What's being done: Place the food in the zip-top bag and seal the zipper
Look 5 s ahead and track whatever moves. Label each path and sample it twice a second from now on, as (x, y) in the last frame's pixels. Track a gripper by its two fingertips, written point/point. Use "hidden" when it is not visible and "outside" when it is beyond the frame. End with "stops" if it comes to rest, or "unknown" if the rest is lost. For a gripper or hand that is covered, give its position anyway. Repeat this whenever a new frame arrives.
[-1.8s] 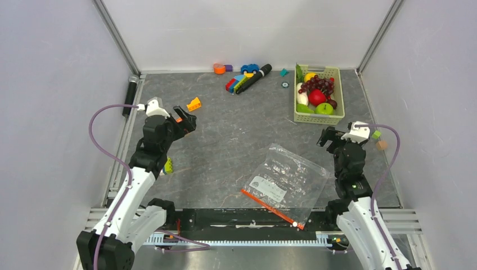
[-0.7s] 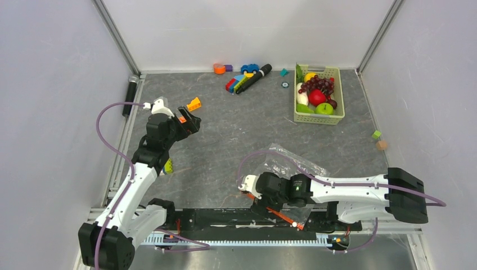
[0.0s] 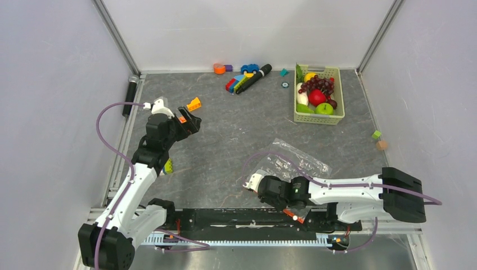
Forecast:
clear zip-top bag with orange zipper: (288, 179) (275, 164) (232, 128) (226, 125) (241, 137) (240, 139) (239, 141) (238, 143) (238, 145) (238, 147) (241, 154)
left gripper: (180, 107)/(172, 116) (182, 108)/(174, 117) (173, 111)/(167, 120) (171, 112)/(165, 121) (204, 115)/(194, 122) (232, 116)/(222, 119) (250, 115)/(239, 118) (262, 115)/(251, 116) (261, 118)/(250, 118) (261, 121)/(251, 121) (259, 122)/(251, 122)
right gripper: (262, 198)/(265, 201) (257, 182)/(259, 185) (233, 145)/(235, 146) (244, 133)/(245, 135) (257, 133)/(258, 135) (259, 135)/(260, 137) (260, 138)/(261, 140) (261, 139)/(262, 142) stops

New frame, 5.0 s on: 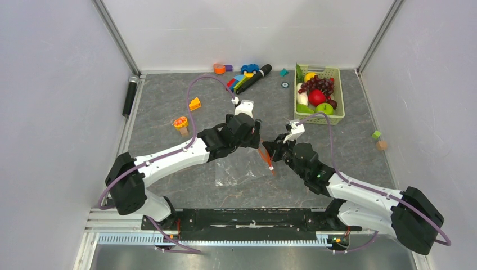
clear zip-top bag with orange zipper: (241, 155) (241, 153) (241, 148) (239, 137) (231, 133) (222, 134) (218, 135) (217, 136) stops
left gripper: (259, 122)/(251, 122) (261, 128)/(254, 128) (249, 141)/(246, 140) (236, 141)/(234, 142) (227, 142)/(226, 144) (224, 146)/(222, 148) stops
right gripper: (262, 142)/(263, 145) (264, 143)/(265, 145) (267, 143)/(268, 145) (271, 138)/(272, 140) (262, 137)/(266, 145) (265, 121)/(271, 134) (288, 104)/(297, 112) (304, 101)/(318, 104) (308, 99)/(323, 102) (310, 98)/(324, 101) (307, 102)/(320, 106)

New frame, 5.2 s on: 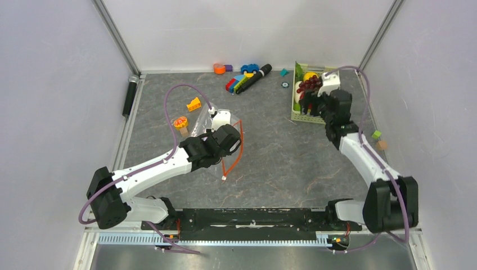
clear zip-top bag with orange zipper: (217, 139) (219, 141) (222, 145) (225, 153) (227, 154) (223, 147) (222, 138) (225, 133) (228, 136) stops
red apple: (307, 100) (263, 134) (243, 154) (249, 138) (242, 147) (224, 160) (217, 153) (216, 152) (218, 154) stops
left gripper: (223, 150)/(221, 151) (225, 151)/(223, 152) (229, 151)/(227, 153) (237, 151)/(235, 153) (237, 150)/(236, 152) (225, 145)/(224, 147) (216, 141)/(215, 143) (220, 140)/(218, 142) (222, 142)/(220, 144) (223, 142)/(222, 145) (227, 140)/(225, 143)
right gripper: (302, 110)/(314, 113) (260, 133)/(267, 138) (246, 144)/(241, 165) (251, 133)/(244, 147) (248, 135)/(240, 148) (249, 132)/(249, 146) (263, 115)/(275, 127) (292, 91)/(305, 97) (294, 90)/(306, 94) (301, 90)/(311, 91) (309, 86)/(315, 86)

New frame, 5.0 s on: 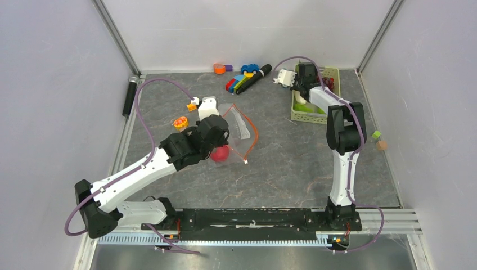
clear zip-top bag with orange zipper: (230, 135) (231, 137) (229, 141) (231, 147) (230, 149) (231, 152) (234, 156) stops
red apple: (220, 153) (220, 155) (215, 158) (215, 160) (215, 161) (216, 164) (219, 174) (224, 177) (226, 175) (223, 175) (221, 174)
bunch of dark red grapes: (318, 84) (320, 81) (285, 86) (257, 133) (247, 151) (244, 146) (245, 144) (246, 144) (241, 152) (232, 161) (231, 159)
left gripper: (227, 140)/(226, 142) (227, 142)/(226, 145) (226, 145)/(225, 147) (229, 148)/(228, 150) (231, 150)/(229, 153) (233, 151)/(231, 153) (238, 149)/(236, 151) (241, 146)/(240, 148) (240, 142)/(238, 144) (235, 139)/(234, 142) (233, 140)/(231, 142)
right gripper: (310, 85)/(315, 85) (312, 73)/(315, 75) (291, 74)/(291, 77) (258, 115)/(258, 118) (251, 136)/(251, 139) (249, 134)/(249, 137) (249, 130)/(249, 133) (246, 133)/(246, 136) (247, 140)/(249, 145) (254, 140)/(261, 150) (255, 138)/(263, 153)

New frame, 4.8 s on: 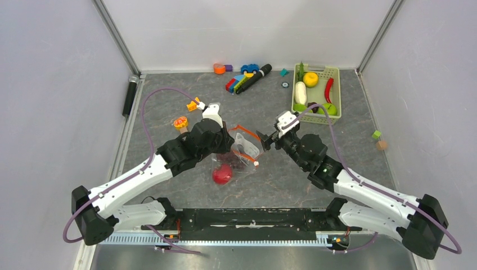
clear zip-top bag with orange zipper: (236, 154) (236, 155) (244, 149) (247, 140) (248, 140) (248, 140) (249, 141) stops
red apple: (222, 175) (220, 173) (232, 170) (260, 160) stops
bunch of dark red grapes: (232, 160) (232, 158) (242, 151) (252, 142) (250, 140) (250, 140) (251, 140) stops
white radish with green leaves: (300, 87) (300, 87) (300, 87) (300, 87) (300, 87) (300, 87) (300, 87) (300, 87) (301, 87) (305, 88) (315, 71)
right gripper: (258, 133)/(265, 149) (253, 143)/(261, 156) (263, 134)/(265, 140) (260, 124)/(263, 128) (258, 123)/(267, 138) (274, 99)/(281, 113) (296, 86)/(307, 93) (299, 89)/(310, 93) (297, 94)/(308, 98) (300, 94)/(311, 100) (306, 78)/(313, 91)

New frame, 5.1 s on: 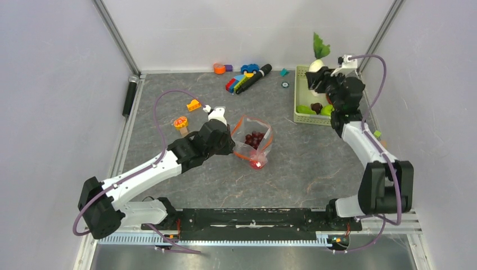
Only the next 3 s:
white radish with green leaves: (317, 66) (253, 109) (241, 129) (245, 130) (247, 134) (248, 134) (248, 131)
right gripper: (307, 74)/(314, 89) (260, 112)/(250, 127) (248, 126)/(236, 142) (251, 127)/(237, 139) (252, 126)/(239, 138) stops

